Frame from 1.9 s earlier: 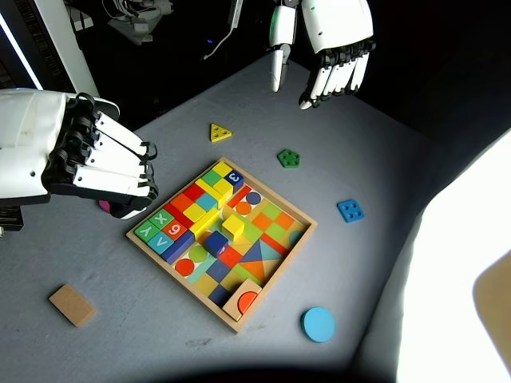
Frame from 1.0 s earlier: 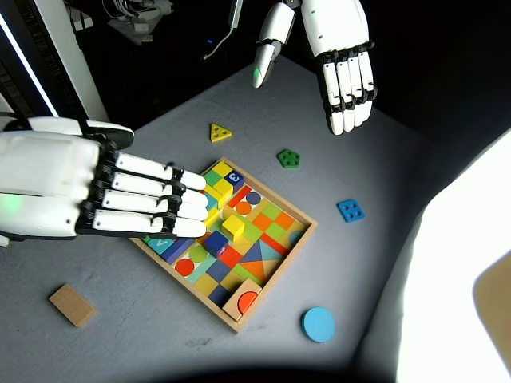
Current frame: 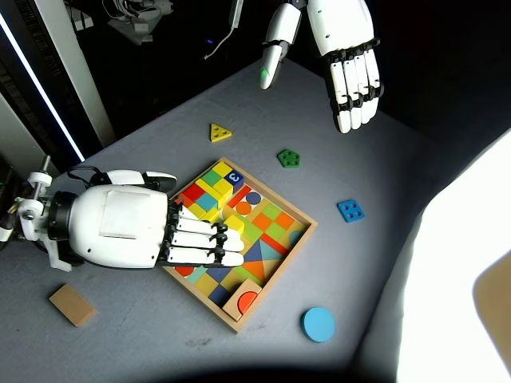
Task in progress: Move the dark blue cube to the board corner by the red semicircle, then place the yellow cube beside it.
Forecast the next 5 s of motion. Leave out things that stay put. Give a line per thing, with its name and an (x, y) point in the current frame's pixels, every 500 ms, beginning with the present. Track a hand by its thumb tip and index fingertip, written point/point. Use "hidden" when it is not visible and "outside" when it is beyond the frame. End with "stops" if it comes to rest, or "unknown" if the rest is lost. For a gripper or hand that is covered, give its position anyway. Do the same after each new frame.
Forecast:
left robot hand: (176, 184)/(210, 233) (184, 184)/(213, 231) (189, 191)/(217, 235) (188, 194)/(216, 239) (190, 212)/(218, 260) (193, 234)/(220, 285) (195, 239)/(221, 291) (203, 231)/(230, 284) (201, 191)/(229, 233) (204, 170)/(232, 211) (209, 170)/(236, 211)
right robot hand: (263, 88)/(344, 132) (263, 89)/(346, 132) (264, 88)/(349, 132) (264, 88)/(346, 132) (269, 87)/(349, 128) (276, 86)/(354, 123) (276, 77)/(358, 115) (281, 79)/(362, 115) stops

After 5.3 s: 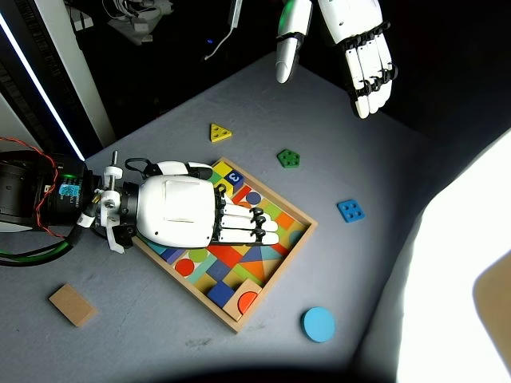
left robot hand: (212, 172)/(239, 212) (213, 180)/(239, 221) (213, 188)/(240, 230) (215, 201)/(242, 245) (217, 216)/(245, 260) (216, 222)/(243, 267) (212, 229)/(239, 276) (213, 234)/(239, 283) (222, 237)/(247, 293) (203, 214)/(237, 282) (159, 179)/(182, 247)
right robot hand: (282, 82)/(363, 117) (284, 83)/(364, 117) (285, 83)/(365, 117) (286, 83)/(366, 117) (286, 82)/(366, 117) (287, 82)/(366, 116) (287, 82)/(366, 116) (287, 82)/(366, 116) (287, 82)/(367, 116) (286, 82)/(367, 117) (291, 84)/(338, 100)

